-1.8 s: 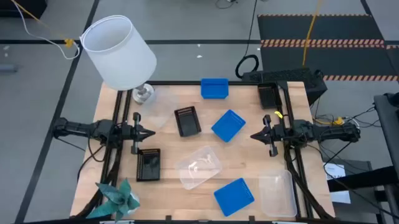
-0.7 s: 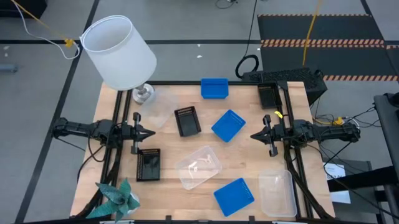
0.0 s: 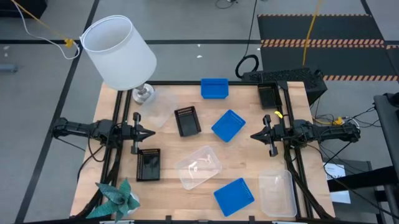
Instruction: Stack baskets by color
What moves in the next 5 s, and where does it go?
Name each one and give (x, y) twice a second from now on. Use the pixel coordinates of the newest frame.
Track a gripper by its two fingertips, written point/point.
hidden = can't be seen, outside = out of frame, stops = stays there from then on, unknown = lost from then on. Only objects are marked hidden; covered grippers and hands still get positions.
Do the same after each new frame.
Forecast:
robot's left gripper: (156, 133)/(156, 134) (156, 133)/(156, 134) (156, 133)/(156, 134) (156, 133)/(156, 134) (156, 133)/(156, 134) (156, 133)/(156, 134) (156, 133)/(156, 134) (155, 134)/(155, 134) (151, 128)/(151, 128) (166, 127)/(166, 127) (183, 140)/(183, 141)
robot's right gripper: (250, 138)/(250, 138) (250, 138)/(250, 138) (250, 138)/(250, 138) (251, 136)/(251, 136) (254, 128)/(254, 128) (257, 122)/(257, 122) (257, 120)/(257, 120) (254, 121)/(254, 121) (251, 124)/(251, 124) (250, 126)/(250, 126) (245, 130)/(245, 130)

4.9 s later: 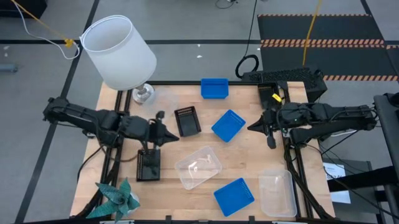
blue plastic basket: (228, 126) (228, 126) (228, 126) (228, 126) (228, 126) (229, 125) (228, 116) (224, 101) (219, 91) (217, 79) (217, 71)
robot's left gripper: (180, 139)/(180, 140) (188, 140)/(188, 141) (189, 139)/(189, 140) (189, 139)/(189, 140) stops
robot's right gripper: (247, 129)/(247, 129) (240, 133)/(240, 133) (233, 139)/(233, 139) (232, 139)/(231, 135) (234, 136)/(233, 131) (233, 133)/(233, 132) (229, 125)/(229, 125) (226, 112)/(226, 112) (222, 104)/(222, 104) (217, 86)/(217, 86) (216, 79)/(216, 79)

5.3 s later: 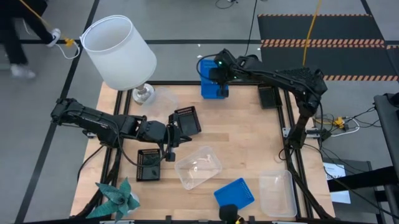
blue plastic basket: (214, 70) (213, 77) (213, 81) (214, 84) (214, 86) stops
robot's left gripper: (192, 139)/(192, 140) (192, 139)/(192, 140) (192, 139)/(192, 140) (192, 139)/(192, 140) (192, 139)/(192, 140) (192, 139)/(192, 140) (192, 139)/(191, 140) (193, 133)/(193, 136) (190, 125)/(191, 133) (191, 127)/(192, 135) (190, 122)/(191, 130)
robot's right gripper: (213, 79)/(213, 78) (212, 84)/(212, 83) (210, 85)/(210, 85) (212, 90)/(212, 90) (211, 91)/(211, 90) (213, 94)/(213, 89) (219, 107)/(220, 99) (236, 135)/(236, 127) (245, 137)/(246, 129) (246, 109)/(248, 105) (247, 91)/(247, 91)

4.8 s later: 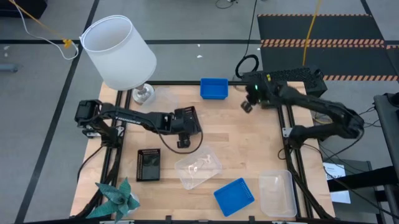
black plastic basket: (188, 121) (188, 121) (188, 121) (188, 121) (188, 121) (188, 121) (188, 121) (188, 121) (188, 121) (191, 120) (197, 113)
robot's right gripper: (246, 95)/(246, 94) (251, 90)/(251, 90) (256, 87)/(256, 87) (255, 86)/(255, 86) (257, 86)/(257, 86) (251, 85)/(251, 85) (241, 108)/(241, 108) (243, 111)/(243, 111) (241, 109)/(241, 109) (237, 112)/(237, 112) (223, 125)/(223, 121)

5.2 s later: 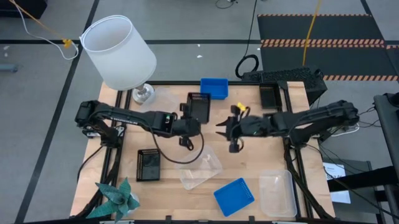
black plastic basket: (198, 108) (204, 110) (207, 110) (208, 109) (233, 105) (255, 92) (241, 109) (226, 126) (220, 132) (219, 131) (216, 124)
robot's left gripper: (196, 122)/(196, 122) (201, 125)/(201, 125) (203, 126)/(203, 126) (205, 125)/(205, 132) (197, 130)/(197, 138) (193, 142)/(193, 150) (210, 132)/(209, 141) (214, 131)/(210, 141) (211, 133)/(209, 138) (208, 136)/(208, 136) (205, 128)/(205, 128)
robot's right gripper: (215, 131)/(216, 125) (205, 128)/(206, 122) (207, 124)/(207, 123) (211, 123)/(211, 123) (236, 119)/(236, 119) (257, 105)/(257, 105) (243, 125)/(243, 125) (237, 139)/(237, 139) (233, 142)/(233, 142) (232, 140)/(231, 139) (230, 135)/(230, 127)

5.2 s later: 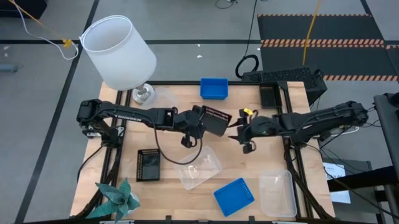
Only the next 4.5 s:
black plastic basket: (214, 121) (214, 123) (216, 123) (228, 117) (246, 104) (259, 89) (268, 88) (269, 92) stops
robot's left gripper: (205, 128)/(205, 128) (203, 131)/(203, 131) (205, 131)/(205, 132) (207, 121)/(206, 130) (192, 145)/(192, 155) (191, 158)/(192, 167) (195, 161)/(196, 170) stops
robot's right gripper: (227, 136)/(227, 128) (219, 141)/(217, 136) (218, 140)/(218, 139) (223, 138)/(223, 138) (244, 120)/(244, 120) (254, 106)/(254, 106) (261, 102)/(261, 101) (263, 102)/(263, 101) stops

